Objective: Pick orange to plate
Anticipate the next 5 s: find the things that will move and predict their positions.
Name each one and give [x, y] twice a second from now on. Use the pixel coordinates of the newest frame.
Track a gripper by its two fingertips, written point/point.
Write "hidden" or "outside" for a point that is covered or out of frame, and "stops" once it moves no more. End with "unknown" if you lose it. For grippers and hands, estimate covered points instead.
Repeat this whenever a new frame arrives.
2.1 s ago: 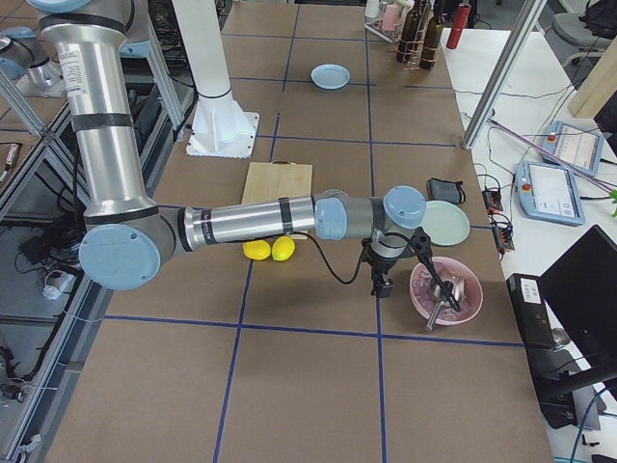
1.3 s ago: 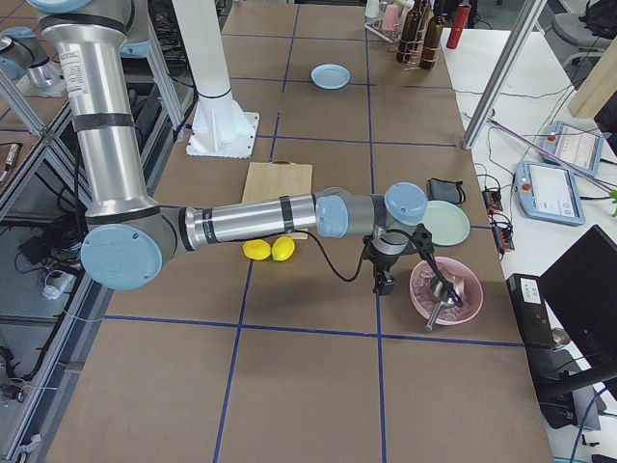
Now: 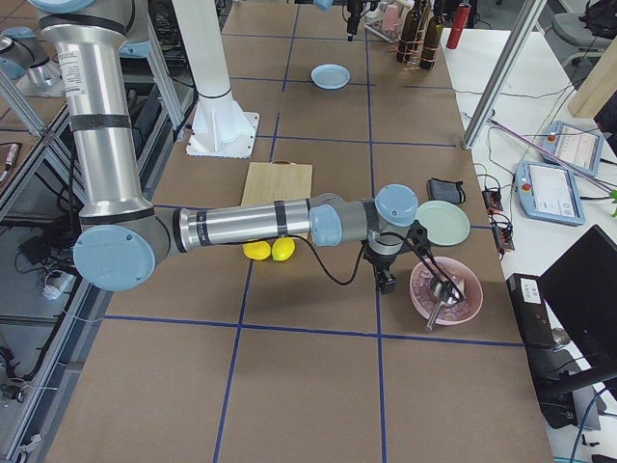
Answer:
light blue plate: [330, 76] [330, 76] [330, 76] [330, 76] [333, 83] [340, 97] [347, 112] [346, 128] [343, 133] [340, 137] [339, 138]
right gripper: [389, 291]/[382, 292] [389, 291]/[382, 292] [389, 291]/[382, 292] [391, 290]/[383, 291] [391, 290]/[384, 291] [391, 291]/[384, 292] [391, 292]/[384, 293] [389, 285]/[382, 286] [384, 268]/[378, 269] [379, 251]/[374, 252] [368, 231]/[364, 233]
left gripper: [350, 39]/[350, 41] [344, 53]/[344, 56] [339, 67]/[339, 70] [338, 69]/[338, 72] [339, 75]/[339, 78] [342, 87]/[342, 89] [344, 98]/[344, 101] [341, 110]/[342, 114] [339, 107]/[340, 110] [336, 104]/[339, 107] [336, 101]/[339, 104]

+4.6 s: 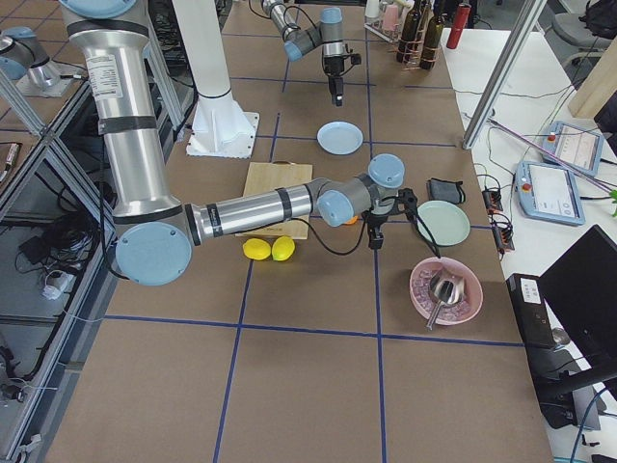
orange fruit: [347, 213] [347, 213] [347, 213] [347, 213] [348, 202] [349, 176] [350, 150] [345, 134] stops
right gripper: [378, 248]/[373, 249] [366, 226]/[362, 229] [357, 216]/[354, 221] [351, 215]/[350, 223] [349, 204]/[347, 212] [350, 178]/[346, 186] [352, 153]/[346, 160] [348, 137]/[341, 143] stops
left gripper: [335, 103]/[338, 106] [336, 101]/[339, 104] [336, 99]/[339, 102] [336, 99]/[339, 102] [338, 94]/[341, 97] [343, 82]/[346, 84] [347, 69]/[351, 70] [349, 54]/[353, 55] stops

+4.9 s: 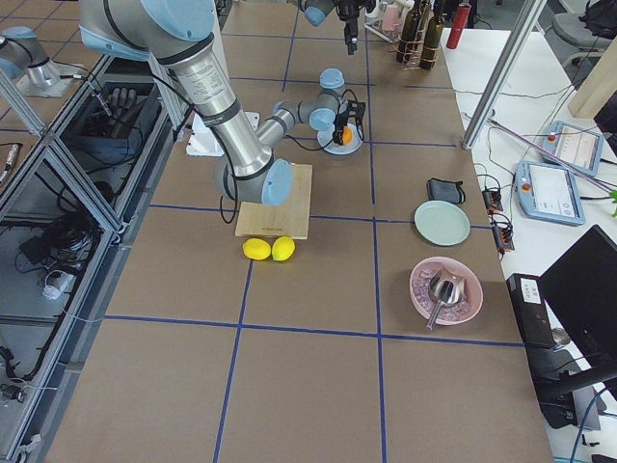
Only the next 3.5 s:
right gripper: [346, 138]/[338, 145] [351, 142]/[345, 148] [355, 146]/[351, 150] [370, 179]/[366, 183] [391, 230]/[385, 233] [413, 281]/[404, 283] [409, 285]/[399, 287] [403, 287]/[394, 288]

